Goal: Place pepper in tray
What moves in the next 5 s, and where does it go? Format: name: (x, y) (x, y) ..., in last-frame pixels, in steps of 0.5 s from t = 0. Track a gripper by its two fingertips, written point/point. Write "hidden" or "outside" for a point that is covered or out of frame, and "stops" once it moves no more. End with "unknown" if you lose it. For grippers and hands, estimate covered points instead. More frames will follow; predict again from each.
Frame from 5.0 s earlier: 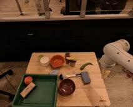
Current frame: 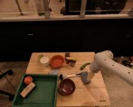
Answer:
robot gripper: (87, 81)/(87, 73) (88, 80)/(87, 72) (88, 80)/(87, 71) (89, 79)/(86, 70) (89, 78)/(86, 70) (89, 77)/(86, 69) (90, 77)/(85, 68) (90, 77)/(86, 68) (90, 76)/(86, 68) (91, 74)/(84, 66) (91, 72)/(82, 63)

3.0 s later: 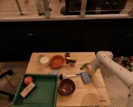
green pepper: (85, 65) (85, 65) (85, 65) (85, 65) (85, 65) (85, 66) (84, 66) (84, 66) (83, 67) (82, 67) (82, 67)
robot gripper: (90, 77)/(85, 68) (90, 77)/(86, 68) (90, 76)/(86, 68) (91, 74)/(84, 66) (91, 72)/(82, 63) (90, 72)/(82, 64) (89, 72)/(82, 64) (88, 72)/(82, 64) (87, 72)/(81, 65) (86, 71)/(81, 65) (85, 71)/(81, 65)

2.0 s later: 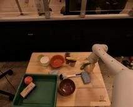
green pepper: (85, 65) (85, 66) (84, 66) (84, 66) (83, 67) (82, 67) (82, 67) (81, 68) (81, 68) (80, 69) (79, 69)
robot gripper: (91, 72)/(82, 63) (90, 72)/(82, 64) (89, 72)/(82, 64) (88, 72)/(82, 64) (87, 72)/(81, 65) (86, 71)/(81, 65) (85, 71)/(81, 65) (84, 71)/(80, 66) (83, 71)/(80, 66) (83, 71)/(80, 66) (82, 71)/(79, 67)

